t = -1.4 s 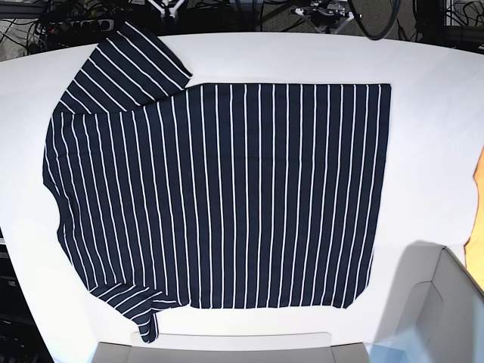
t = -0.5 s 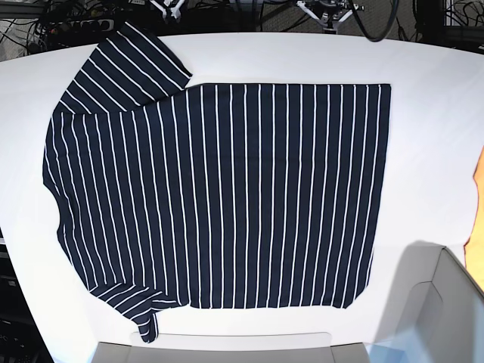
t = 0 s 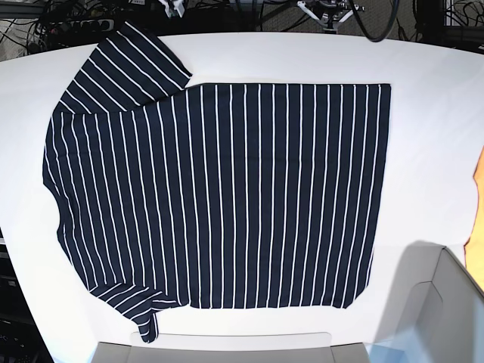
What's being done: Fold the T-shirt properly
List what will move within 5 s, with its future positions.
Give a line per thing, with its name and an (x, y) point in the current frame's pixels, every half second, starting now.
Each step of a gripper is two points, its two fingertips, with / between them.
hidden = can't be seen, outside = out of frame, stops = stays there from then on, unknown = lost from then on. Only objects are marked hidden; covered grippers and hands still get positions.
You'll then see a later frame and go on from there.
left gripper: (166, 18)/(169, 18) (148, 20)/(151, 19) (129, 21)/(133, 20) (110, 23)/(115, 21) (111, 68)/(116, 65) (99, 111)/(106, 107) (68, 87)/(75, 82) (70, 77)/(77, 72) (105, 82)/(113, 77) (99, 72)/(106, 67) (101, 62)/(109, 58)
right gripper: (327, 27)/(332, 27) (341, 25)/(347, 25) (355, 23)/(361, 23) (370, 21)/(376, 21) (380, 70)/(386, 70) (394, 111)/(402, 111) (397, 119)/(408, 119) (385, 118)/(396, 118) (383, 116)/(393, 116) (379, 113)/(388, 113) (377, 113)/(386, 113)

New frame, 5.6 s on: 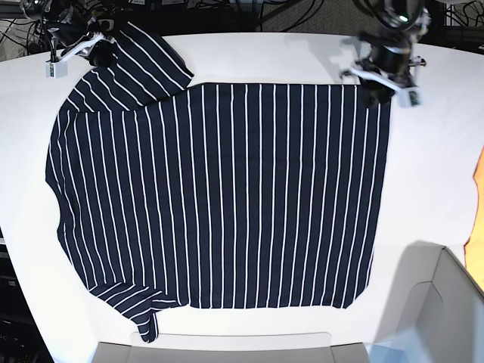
navy white-striped T-shirt: (213, 186) (213, 186) (213, 186) (213, 186) (216, 179) (216, 177) (216, 186) (216, 195) (217, 204) (219, 211) (221, 218)
left gripper: (104, 67)/(112, 61) (103, 66)/(111, 61) (102, 67)/(108, 63) (101, 70)/(106, 67) (73, 74)/(78, 71) (52, 94)/(57, 91) (68, 128)/(73, 125) (74, 152)/(78, 149) (76, 170)/(81, 167) (83, 188)/(87, 185) (89, 206)/(93, 203)
right gripper: (368, 106)/(377, 107) (393, 105)/(400, 110) (385, 96)/(390, 101) (374, 99)/(379, 103) (375, 85)/(380, 89) (396, 115)/(400, 118) (395, 131)/(400, 134) (392, 150)/(397, 154) (390, 168)/(395, 171) (391, 182)/(394, 186) (391, 197)/(394, 201)

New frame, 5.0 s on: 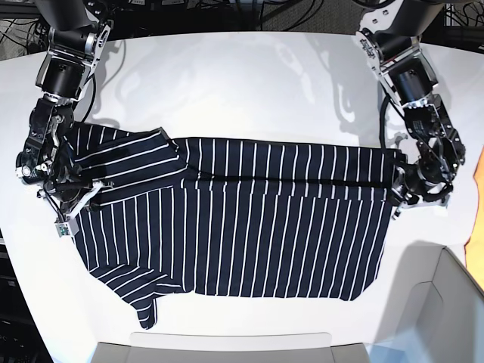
navy white-striped T-shirt: (221, 218) (219, 222) (219, 222) (219, 222) (218, 217) (216, 204) (225, 176) (244, 148) (244, 138) stops
left gripper: (89, 206)/(93, 203) (85, 222)/(89, 218) (80, 221)/(86, 216) (80, 211)/(87, 205) (79, 196)/(85, 191) (81, 171)/(85, 167) (86, 136)/(89, 132) (92, 111)/(96, 107) (88, 113)/(94, 108) (82, 173)/(89, 168) (102, 205)/(107, 200)
right gripper: (391, 197)/(394, 201) (385, 209)/(388, 214) (385, 207)/(389, 213) (371, 205)/(377, 210) (356, 192)/(362, 197) (360, 165)/(365, 169) (378, 129)/(383, 132) (407, 103)/(411, 105) (417, 104)/(423, 106) (440, 145)/(448, 144) (424, 145)/(432, 145)

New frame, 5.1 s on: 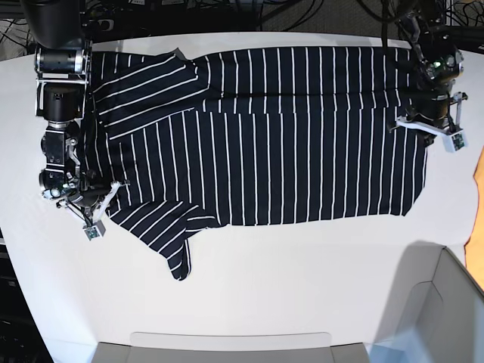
left gripper: (106, 212)/(110, 206) (113, 171)/(116, 166) (106, 224)/(113, 217) (124, 234)/(130, 227) (145, 225)/(150, 217) (138, 221)/(142, 214) (135, 219)/(139, 213) (136, 217)/(139, 212) (135, 218)/(138, 213) (129, 228)/(132, 224) (121, 235)/(124, 230)
right gripper: (420, 145)/(429, 145) (415, 152)/(423, 152) (407, 151)/(416, 152) (398, 160)/(407, 161) (393, 175)/(402, 176) (409, 209)/(416, 213) (402, 215)/(409, 220) (389, 213)/(395, 218) (380, 211)/(385, 216) (393, 210)/(396, 213) (408, 207)/(412, 210)

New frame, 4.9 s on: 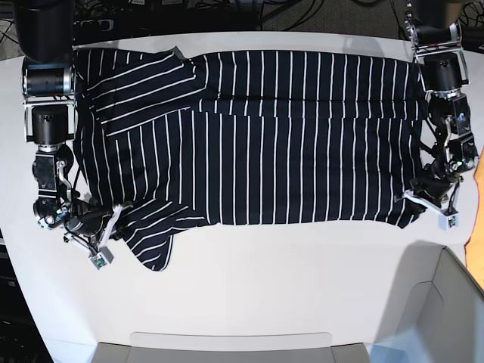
navy white-striped T-shirt: (243, 138) (241, 135) (239, 127) (237, 121) (236, 114) (238, 107) (237, 104) (241, 98) (243, 93) stops
left gripper: (122, 237)/(125, 232) (116, 226)/(119, 222) (109, 208)/(112, 203) (110, 189)/(113, 185) (110, 171)/(113, 166) (111, 159)/(114, 154) (109, 145)/(112, 140) (111, 125)/(114, 120) (112, 100)/(115, 96) (112, 95)/(115, 91) (112, 95)/(116, 88)
right gripper: (408, 210)/(411, 213) (408, 195)/(412, 198) (412, 182)/(416, 185) (415, 168)/(419, 171) (418, 154)/(422, 157) (426, 148)/(430, 151) (424, 137)/(428, 140) (432, 129)/(436, 132) (432, 110)/(435, 113) (429, 106)/(434, 109) (427, 104)/(432, 108)

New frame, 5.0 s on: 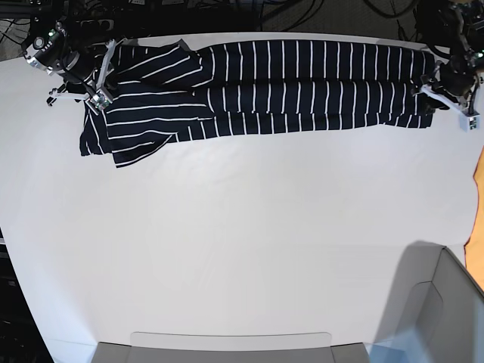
navy white-striped T-shirt: (244, 91) (242, 95) (242, 99) (240, 104) (242, 104) (242, 104) (239, 106) (236, 108) (261, 110) (259, 110) (238, 107)
right gripper: (427, 104)/(432, 108) (418, 107)/(423, 112) (409, 111)/(415, 116) (400, 114)/(406, 119) (427, 131)/(434, 136) (420, 128)/(427, 133) (409, 128)/(414, 134) (401, 140)/(405, 144) (433, 138)/(436, 143) (415, 144)/(419, 149) (352, 130)/(356, 134)

